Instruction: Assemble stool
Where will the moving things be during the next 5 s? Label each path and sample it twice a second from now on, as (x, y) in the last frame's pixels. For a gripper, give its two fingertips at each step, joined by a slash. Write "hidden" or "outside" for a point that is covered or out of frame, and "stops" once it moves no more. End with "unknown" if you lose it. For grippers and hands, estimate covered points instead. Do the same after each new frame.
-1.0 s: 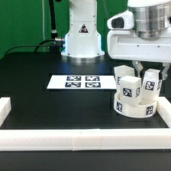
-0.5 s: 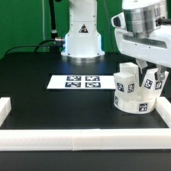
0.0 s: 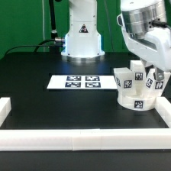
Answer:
gripper: (151, 74)/(158, 79) (151, 74)/(157, 78) (151, 62)/(166, 68) (148, 62)/outside (146, 64)/outside (147, 65)/outside (153, 67)/(167, 57) (158, 68)/(160, 58) (164, 72)/(159, 63) (157, 77)/(153, 68) (152, 76)/(150, 71)

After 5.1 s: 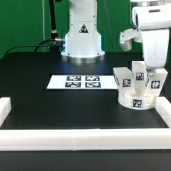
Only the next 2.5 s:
white three-legged stool: (139, 86) (133, 85) (132, 85) (133, 85) (134, 86) (135, 87)
gripper: (152, 76)/(150, 71) (142, 76)/(145, 71) (139, 76)/(146, 71) (136, 75)/(145, 71) (133, 76)/(146, 72) (125, 76)/(150, 70)

